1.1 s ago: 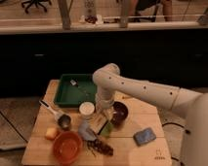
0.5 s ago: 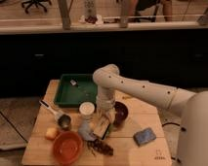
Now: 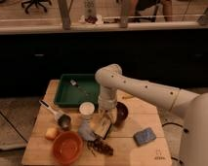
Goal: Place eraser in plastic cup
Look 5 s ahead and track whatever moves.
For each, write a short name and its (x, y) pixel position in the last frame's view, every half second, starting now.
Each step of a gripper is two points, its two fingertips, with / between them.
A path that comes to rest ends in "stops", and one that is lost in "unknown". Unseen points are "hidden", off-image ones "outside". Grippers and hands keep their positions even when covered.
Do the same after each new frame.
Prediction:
whiteboard eraser: (104, 129) (97, 124) (91, 120) (85, 116) stops
green plastic cup: (104, 129) (101, 128) (98, 128) (96, 127) (97, 125) (99, 123) (101, 121) (101, 120) (101, 121) (100, 121) (99, 122)
white cup: (87, 110) (82, 110) (78, 110) (73, 110) stops
robot's right gripper: (111, 124)/(101, 120) (117, 125)/(96, 117) stops

